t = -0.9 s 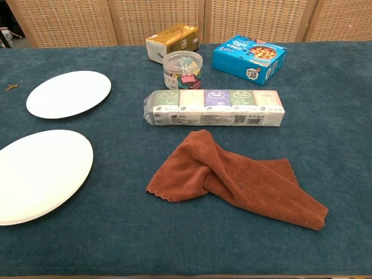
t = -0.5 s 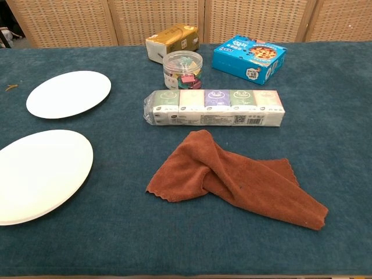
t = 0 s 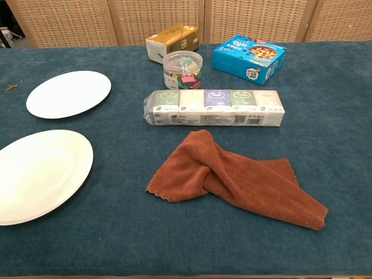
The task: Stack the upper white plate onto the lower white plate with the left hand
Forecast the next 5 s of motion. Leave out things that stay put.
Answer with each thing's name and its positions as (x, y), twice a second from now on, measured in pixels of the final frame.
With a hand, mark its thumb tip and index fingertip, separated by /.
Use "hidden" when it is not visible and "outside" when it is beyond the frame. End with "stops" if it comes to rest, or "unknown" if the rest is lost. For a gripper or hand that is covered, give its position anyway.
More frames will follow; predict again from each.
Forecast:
white paper plate: (69, 94) (69, 94) (69, 94) (69, 94) (68, 93) (66, 91) (61, 83) (47, 80) (35, 76) (45, 78) (52, 98)
left robot hand: outside outside (30, 126)/(41, 78) (43, 122)/(53, 90) (44, 117)/(55, 104) (37, 107)/(50, 104) (26, 80)/(40, 82) (17, 52)/(31, 63) (8, 32)/(20, 49) (11, 34)/(23, 50) (15, 51)/(28, 68)

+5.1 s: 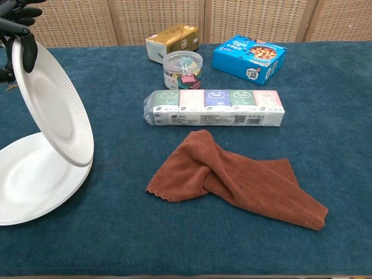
white paper plate: (53, 102) (15, 129) (22, 139) (14, 164) (11, 183) (10, 188) (11, 188) (14, 187) (28, 180) (32, 176) (32, 177)
left robot hand: (15, 55)/(28, 72) outside outside outside outside outside outside (0, 217)/(18, 197) (0, 210)/(42, 194) (0, 198)/(47, 181) (0, 166)/(25, 142)

